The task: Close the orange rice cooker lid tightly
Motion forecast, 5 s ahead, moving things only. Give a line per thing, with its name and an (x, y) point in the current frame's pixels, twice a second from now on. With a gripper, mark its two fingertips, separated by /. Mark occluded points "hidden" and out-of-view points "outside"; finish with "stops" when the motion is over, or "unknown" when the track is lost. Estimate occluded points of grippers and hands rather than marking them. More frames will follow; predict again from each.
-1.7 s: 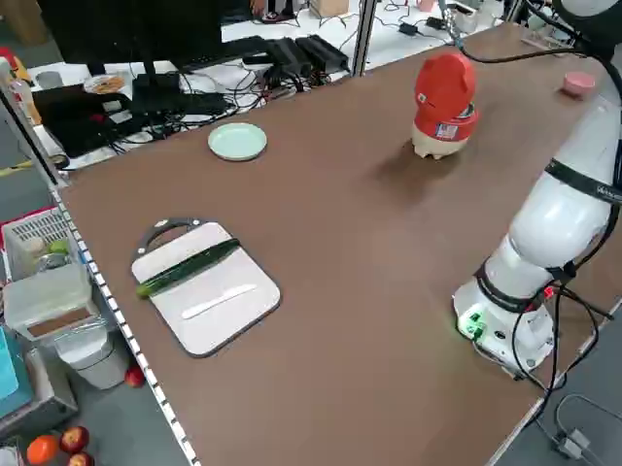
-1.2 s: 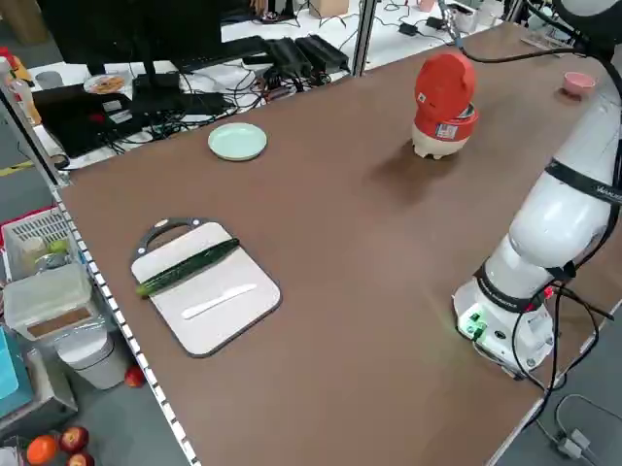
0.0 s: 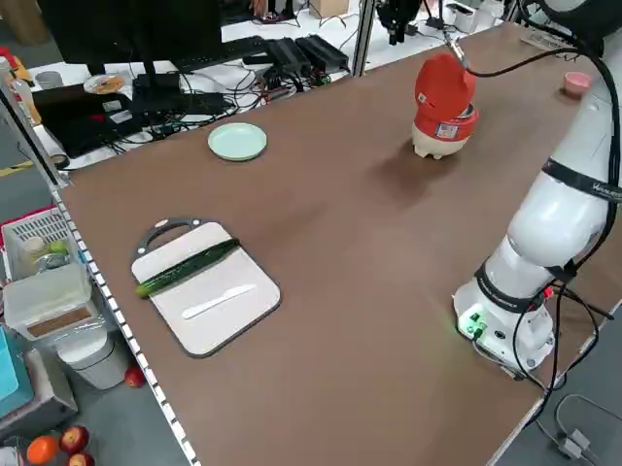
orange rice cooker lid: (446, 84) (447, 84) (447, 85) (449, 90) (451, 95) stops
left gripper: (393, 44)/(400, 42) (414, 54)/(420, 53) (436, 65)/(440, 64) (444, 76)/(447, 75) (448, 86)/(451, 85) (448, 92)/(451, 91) (447, 93)/(451, 93) (447, 93)/(451, 93) (433, 74)/(437, 74) (416, 49)/(420, 49) (385, 41)/(389, 41)
right gripper: outside outside (487, 34)/(510, 40) (476, 53)/(500, 63) (463, 77)/(487, 92) (460, 91)/(481, 107) (460, 97)/(479, 113) stops

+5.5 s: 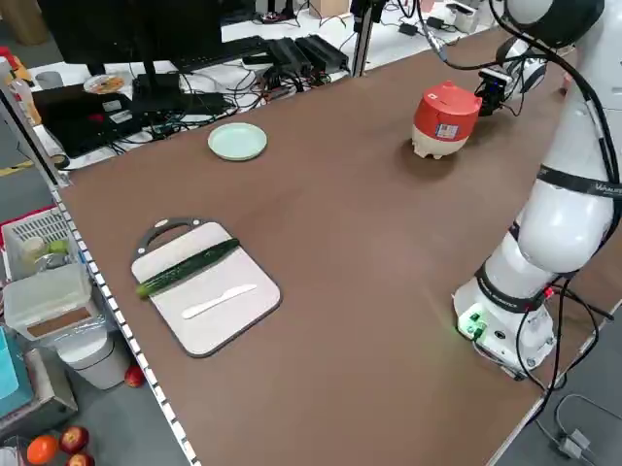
left gripper: (355, 32)/(359, 32) (355, 27)/(359, 27) (355, 22)/(359, 22) (355, 17)/(359, 17) (356, 14)/(360, 14) (358, 11)/(362, 11) (349, 13)/(354, 13) (341, 16)/(346, 16) (337, 17)/(342, 17) (340, 15)/(345, 15) (342, 13)/(347, 13)
right gripper: (459, 101)/(477, 117) (458, 100)/(477, 116) (457, 98)/(476, 115) (457, 97)/(475, 114) (457, 83)/(476, 96) (457, 68)/(477, 78) (456, 47)/(477, 59) (455, 26)/(476, 40) (455, 14)/(476, 28) outside outside

